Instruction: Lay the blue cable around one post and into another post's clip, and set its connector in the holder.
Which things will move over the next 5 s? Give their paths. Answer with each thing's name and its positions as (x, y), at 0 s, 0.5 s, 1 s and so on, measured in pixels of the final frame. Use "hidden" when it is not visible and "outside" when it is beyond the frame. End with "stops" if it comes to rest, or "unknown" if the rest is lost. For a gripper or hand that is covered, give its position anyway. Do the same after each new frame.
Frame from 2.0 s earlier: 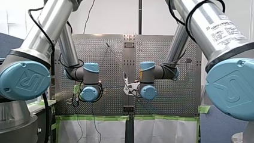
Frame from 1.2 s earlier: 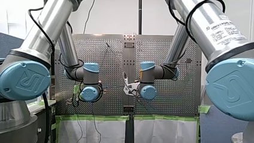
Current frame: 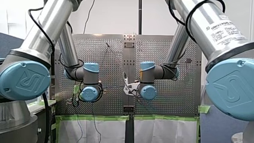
blue cable: (94, 111) (94, 111) (94, 111) (94, 111) (94, 112) (93, 115) (94, 114) (99, 108) (103, 101) (104, 93) (101, 85)
robot's left gripper: (100, 87) (100, 87) (100, 87) (100, 87) (100, 87) (100, 102) (99, 105) (104, 95) (108, 82) (107, 67) (99, 52)
robot's right gripper: (138, 85) (138, 85) (138, 85) (138, 85) (138, 85) (140, 99) (141, 98) (137, 83) (135, 65) (133, 48) (133, 36)

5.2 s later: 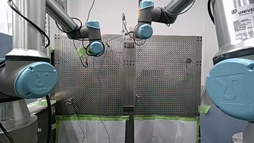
blue cable: (100, 82) (93, 78) (94, 77) (96, 77) (97, 78) (98, 78) (100, 79) (100, 79) (100, 78) (101, 79) (103, 81)
robot's left gripper: (96, 46) (90, 31) (94, 31) (97, 37) (99, 41) (99, 46) (100, 48) (102, 49) stops
robot's right gripper: (133, 33) (132, 35) (135, 33) (137, 34) (139, 29) (139, 33) (139, 39) (145, 46) (156, 55) (163, 72) (164, 89)

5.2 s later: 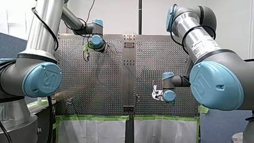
robot's right gripper: (165, 95) (167, 112) (167, 120) (166, 123) (168, 128) (169, 142) (167, 137) (164, 128) (164, 120) (162, 106) (161, 98)

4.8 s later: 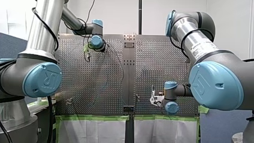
robot's left gripper: (103, 49) (103, 49) (102, 49) (102, 51) (102, 56) (100, 52) (95, 45) (93, 32) (99, 34) stops
robot's right gripper: (161, 97) (161, 103) stops

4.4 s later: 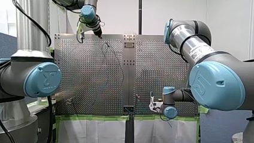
robot's left gripper: (100, 34) (100, 33) (100, 33) (100, 33) (97, 33) (99, 33) (103, 38) (113, 51) (117, 66) (120, 82) (123, 100)
robot's right gripper: (160, 103) (160, 103) (160, 103) (160, 103) (161, 103) (161, 103) (161, 103) (160, 104) (162, 100) (162, 91) (160, 88)

